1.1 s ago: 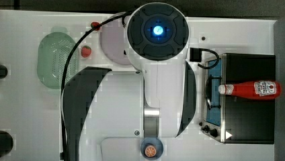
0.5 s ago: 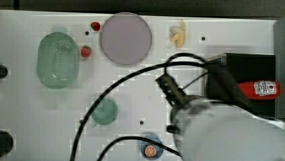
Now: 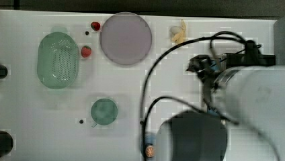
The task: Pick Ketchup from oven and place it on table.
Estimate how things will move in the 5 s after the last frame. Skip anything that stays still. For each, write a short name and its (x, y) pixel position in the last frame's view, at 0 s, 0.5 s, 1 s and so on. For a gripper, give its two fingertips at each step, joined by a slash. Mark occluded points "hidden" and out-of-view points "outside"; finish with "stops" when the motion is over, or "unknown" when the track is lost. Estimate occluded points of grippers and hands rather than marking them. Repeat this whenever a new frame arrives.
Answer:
red ketchup bottle: hidden hidden (252, 90) (250, 92) (247, 94) (245, 93) hidden hidden hidden (138, 85) (137, 103)
gripper: (210, 100)/(196, 70) (240, 98)/(233, 72) (267, 106)/(264, 81) (268, 107)/(268, 85) (259, 103)/(260, 81) (263, 100)/(264, 83) (256, 100)/(256, 83) (237, 69)/(233, 47) (172, 55)/(160, 37) (152, 71)/(140, 57) (149, 95)/(139, 84)

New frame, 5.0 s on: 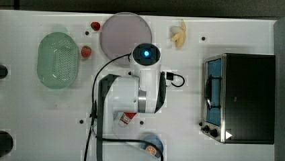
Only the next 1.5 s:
red ketchup bottle: (137, 105) (142, 108) (147, 106) (147, 106)
gripper: (149, 95)/(140, 84) (154, 96)/(145, 85) (159, 99)/(148, 85) (157, 86)/(141, 66)

